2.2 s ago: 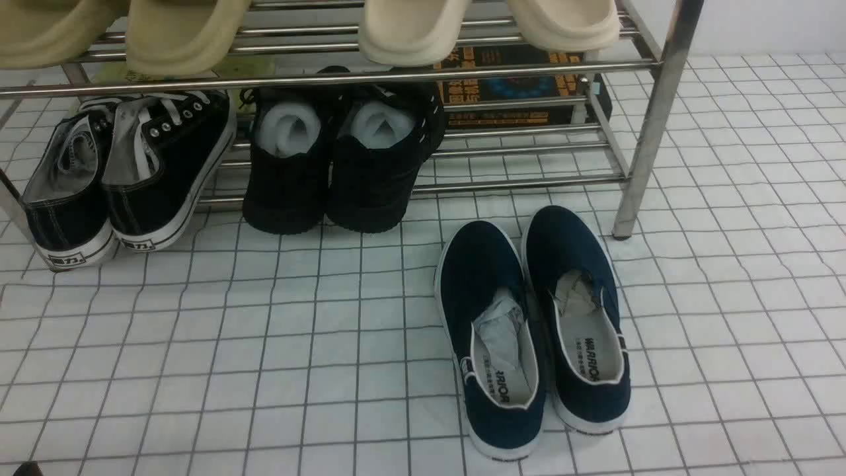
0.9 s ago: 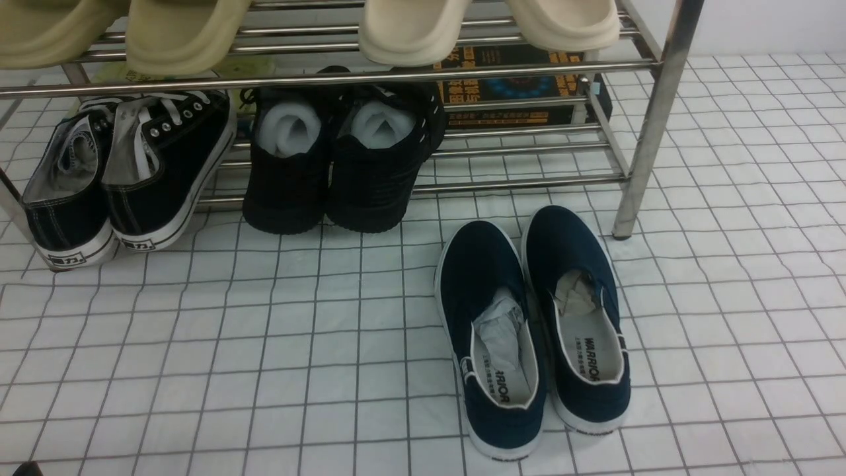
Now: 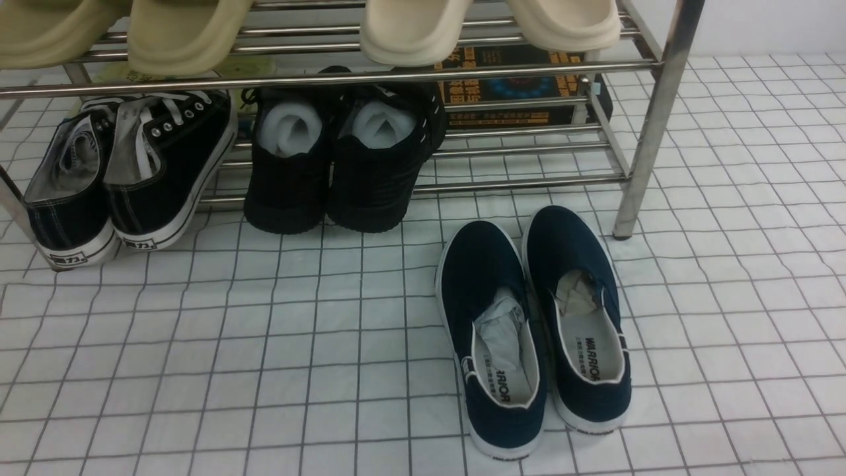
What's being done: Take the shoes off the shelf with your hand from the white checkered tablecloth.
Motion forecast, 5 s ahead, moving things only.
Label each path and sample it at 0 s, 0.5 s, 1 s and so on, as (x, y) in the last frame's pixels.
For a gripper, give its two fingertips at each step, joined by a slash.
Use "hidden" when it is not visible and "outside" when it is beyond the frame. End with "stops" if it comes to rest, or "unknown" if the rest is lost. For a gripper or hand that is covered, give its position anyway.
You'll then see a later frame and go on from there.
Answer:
black canvas sneaker with white laces: (73, 180) (73, 180) (73, 180) (73, 180) (67, 181) (43, 181) (30, 234) (22, 300) (26, 340) (40, 368) (42, 372)
robot's left gripper: outside (4, 296)/(5, 296) outside (5, 232)/(45, 195) (37, 248)/(57, 228) (9, 252)/(12, 250) outside outside outside outside (5, 270)/(48, 240)

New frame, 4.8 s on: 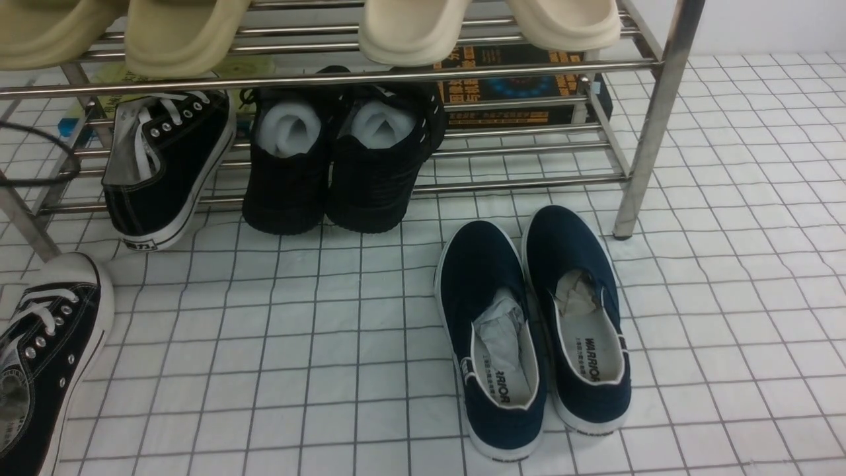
black canvas sneaker with white laces: (167, 163) (167, 163) (164, 167) (145, 181) (124, 245) (108, 351) (116, 366) (125, 380) stops
robot's left gripper: outside (73, 206)/(109, 178) (113, 214)/(145, 187) (130, 248)/(132, 247) (53, 318)/(56, 317) (40, 429)/(43, 428) (42, 460)/(52, 455) outside/(13, 317) (76, 357)/(76, 357) (114, 413)/(114, 413) (66, 368)/(68, 368)

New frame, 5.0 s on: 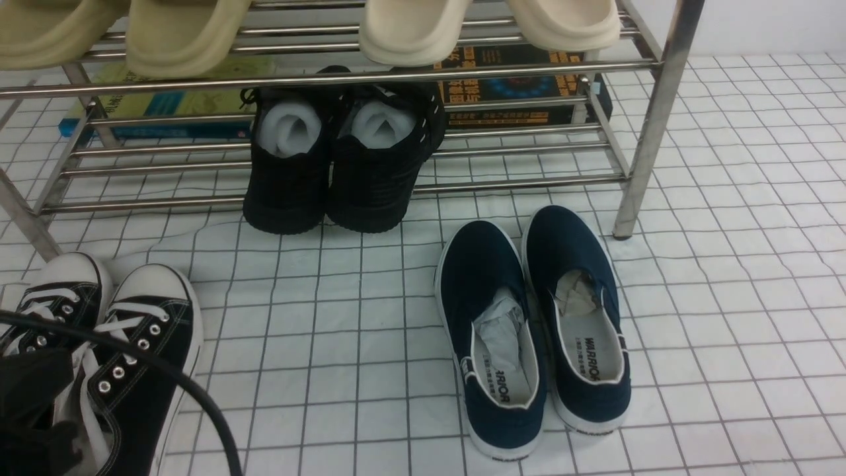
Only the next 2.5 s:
robot's left gripper: (66, 368)/(68, 368) (21, 408)/(26, 408) outside outside stops

